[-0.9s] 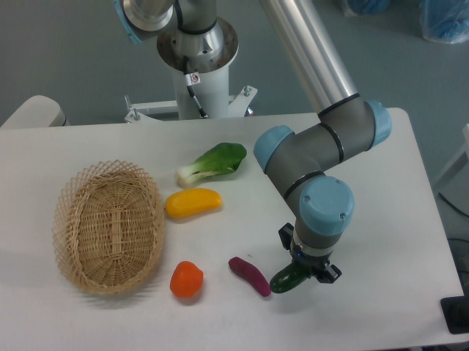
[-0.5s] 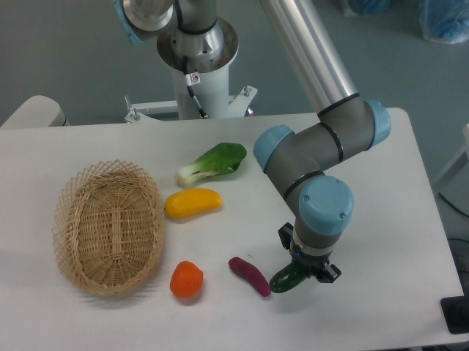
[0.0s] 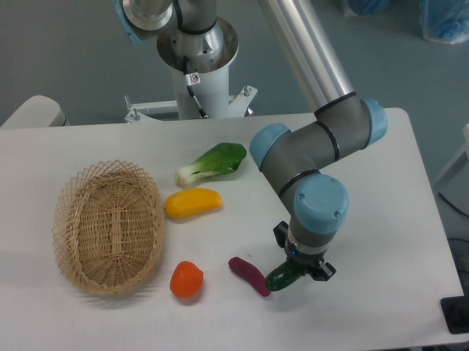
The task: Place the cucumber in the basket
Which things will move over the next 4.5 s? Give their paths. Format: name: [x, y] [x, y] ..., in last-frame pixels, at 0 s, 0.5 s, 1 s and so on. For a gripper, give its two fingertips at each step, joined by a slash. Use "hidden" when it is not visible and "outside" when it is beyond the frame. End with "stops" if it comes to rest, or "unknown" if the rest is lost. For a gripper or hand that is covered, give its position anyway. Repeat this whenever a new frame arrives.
green cucumber: [298, 271] [267, 261] [212, 245] [147, 222] [119, 224] [119, 231] stops
gripper: [305, 270]/[300, 266] [273, 260]/[270, 257] [218, 249]/[215, 245] [153, 225]/[150, 222] [123, 229]/[118, 225] [135, 239]/[105, 216] [169, 241]/[135, 221] [241, 255]/[206, 232] [304, 267]/[270, 239] [328, 274]/[295, 245]

